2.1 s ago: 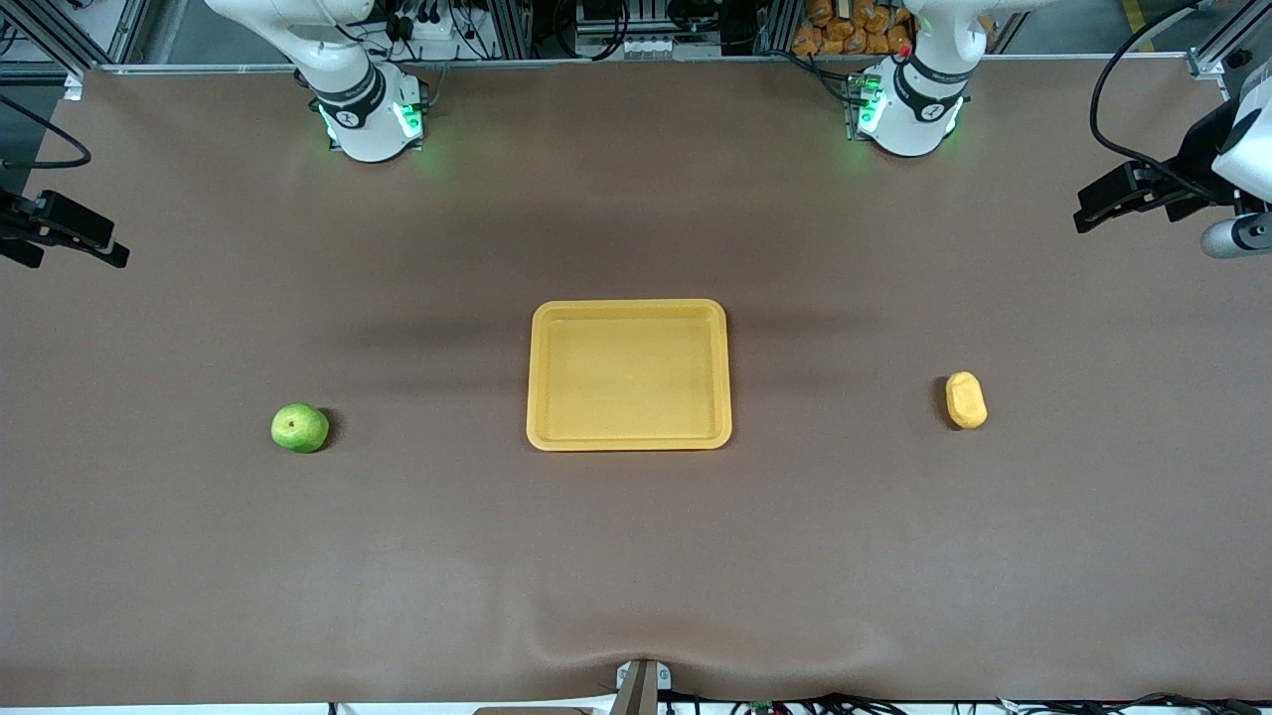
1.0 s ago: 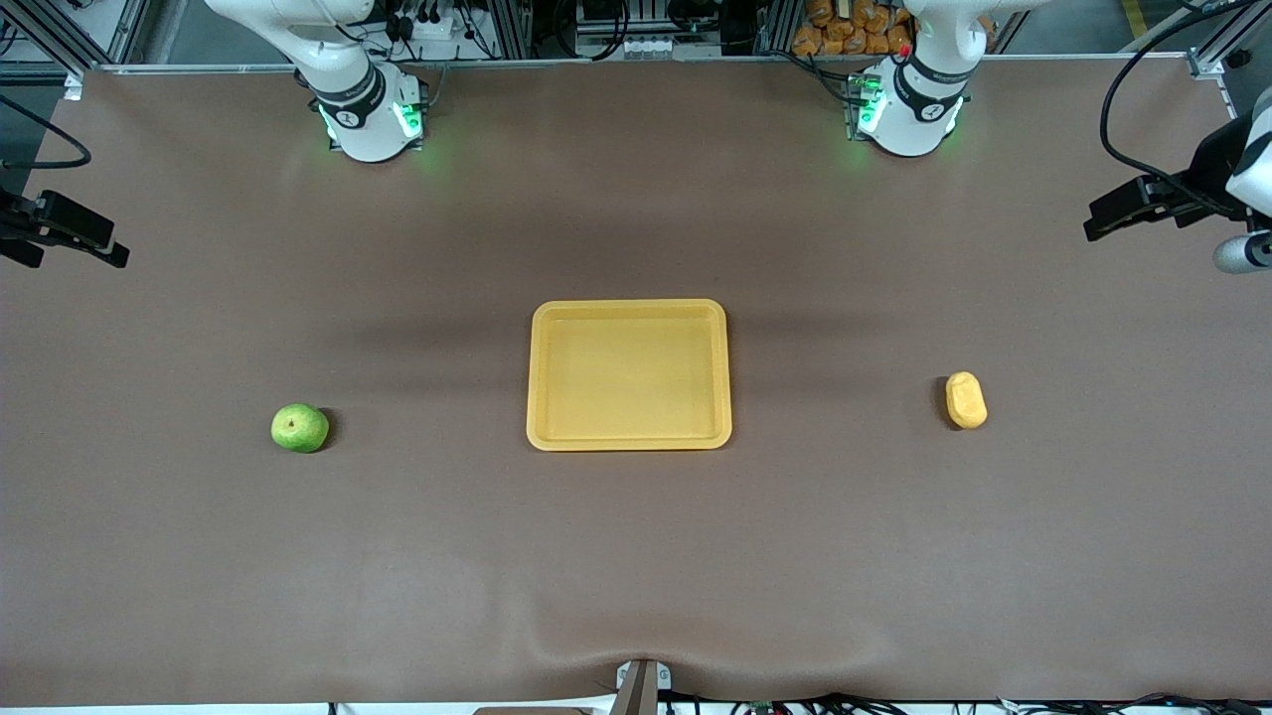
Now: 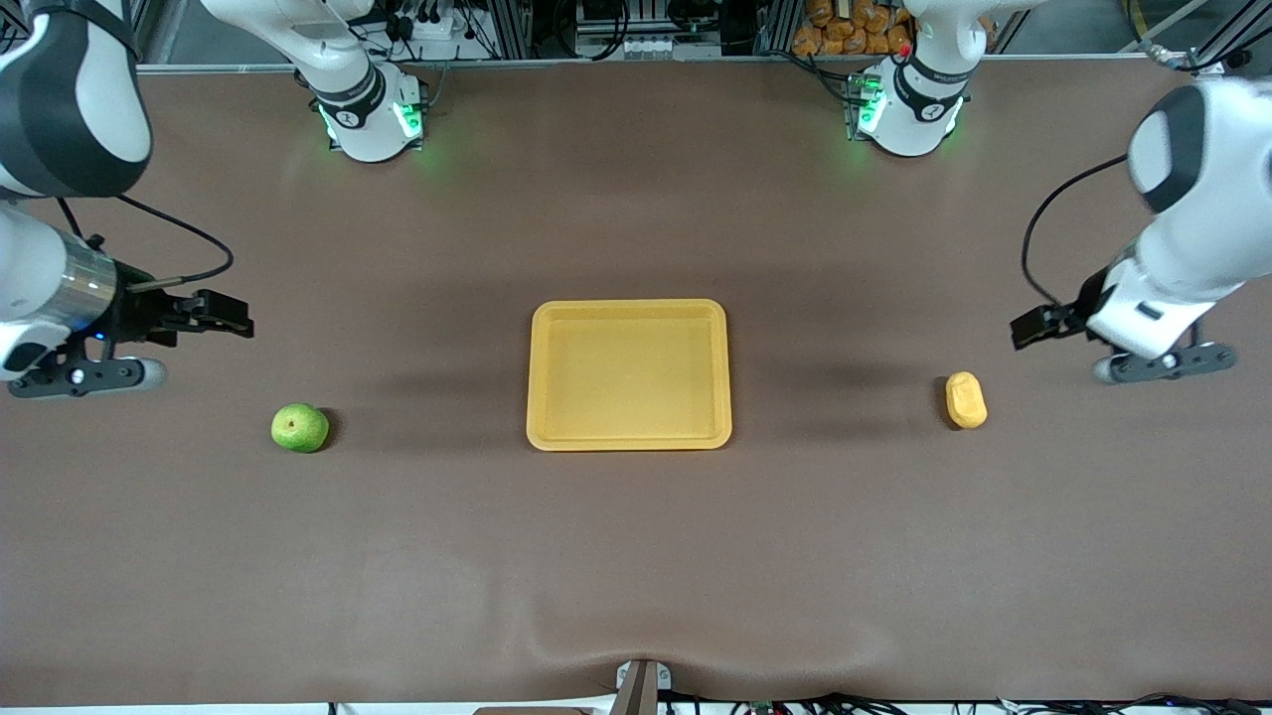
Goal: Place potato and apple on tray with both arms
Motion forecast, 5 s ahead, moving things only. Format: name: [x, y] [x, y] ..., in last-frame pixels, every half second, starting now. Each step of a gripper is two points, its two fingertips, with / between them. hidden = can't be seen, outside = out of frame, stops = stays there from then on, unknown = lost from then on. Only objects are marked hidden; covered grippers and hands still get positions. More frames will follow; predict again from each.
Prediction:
green apple: [300, 427] [300, 427] [300, 427] [300, 427] [300, 427] [300, 427] [300, 427] [300, 427] [299, 431] [287, 444] [254, 462]
yellow potato: [966, 399] [966, 399] [966, 399] [966, 399] [965, 400] [964, 401] [954, 406] [935, 410] [869, 401] [805, 389] [739, 371]
robot's left gripper: [1026, 346]/[1094, 336] [984, 384]/[1046, 378] [976, 403]/[1034, 397] [962, 408]/[1016, 403] [955, 409]/[1001, 406] [953, 412]/[988, 409] [955, 415]/[984, 414] [925, 422]/[955, 422] [860, 410]/[891, 412] [799, 398]/[830, 397] [734, 378]/[765, 374]
robot's right gripper: [178, 338]/[248, 330] [221, 360]/[288, 350] [229, 364]/[292, 360] [239, 374]/[296, 373] [251, 397]/[307, 397] [221, 416]/[278, 407] [240, 426]/[293, 400] [263, 431]/[309, 400] [274, 436]/[317, 406] [259, 455]/[299, 426] [221, 479]/[266, 446]

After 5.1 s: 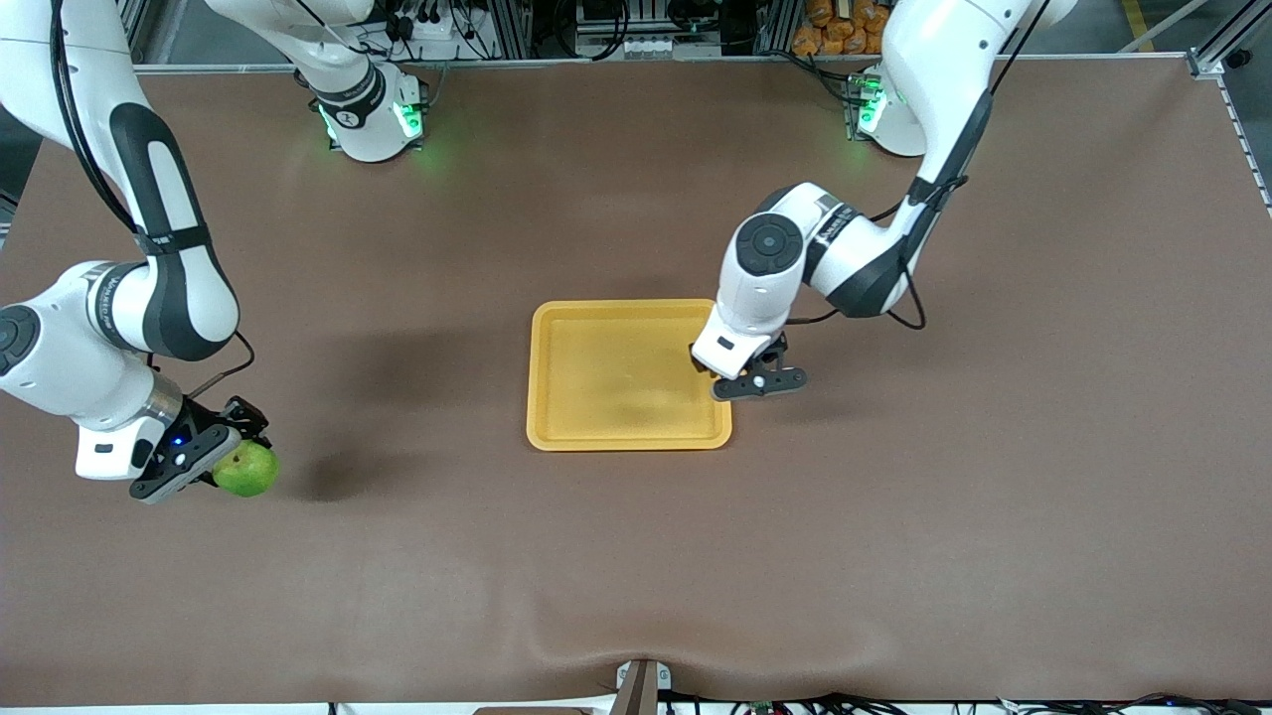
green apple: [244, 467] [286, 450] [366, 404] [458, 392] [518, 383] [559, 377] [572, 376] stops
robot's left gripper: [718, 375]/[748, 370] [690, 373]/[719, 370] [691, 376]/[719, 374] [682, 381]/[725, 377] [699, 398]/[755, 391] [776, 403]/[839, 391] [825, 408]/[891, 393] [880, 402]/[951, 388] [945, 369]/[1023, 357] [1014, 333]/[1095, 326] [1054, 287]/[1142, 284]
robot's right gripper: [219, 479]/[264, 445] [265, 469]/[299, 424] [352, 422]/[368, 373] [448, 415]/[452, 366] [523, 409]/[522, 363] [552, 393]/[552, 349] [562, 395]/[562, 352] [559, 401]/[560, 351] [499, 399]/[505, 345] [371, 418]/[391, 359] [259, 411]/[301, 355]

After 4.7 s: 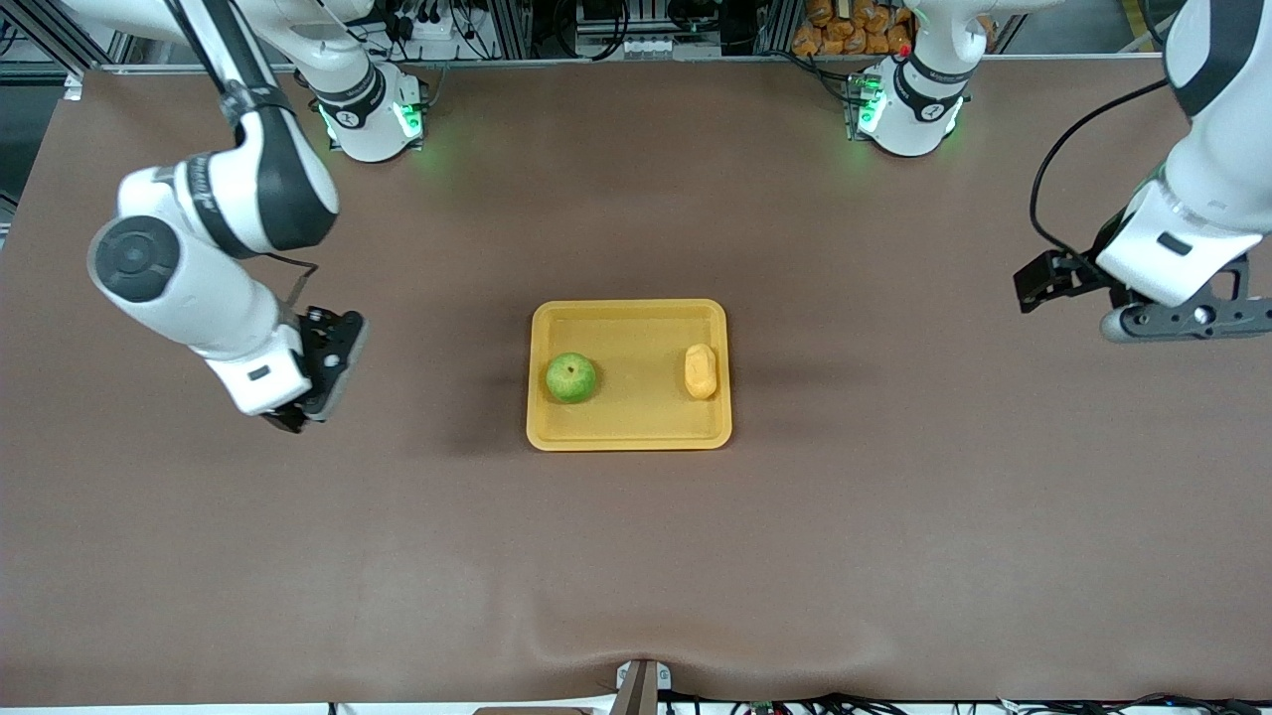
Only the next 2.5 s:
robot's left gripper: [1031, 314]/[1117, 308] [1054, 265]/[1140, 260] [1049, 232]/[1135, 224] stops
robot's right gripper: [320, 417]/[348, 357] [225, 403]/[277, 350] [113, 370]/[188, 330] [64, 297]/[146, 281] [80, 260]/[152, 261] [57, 254]/[132, 256]

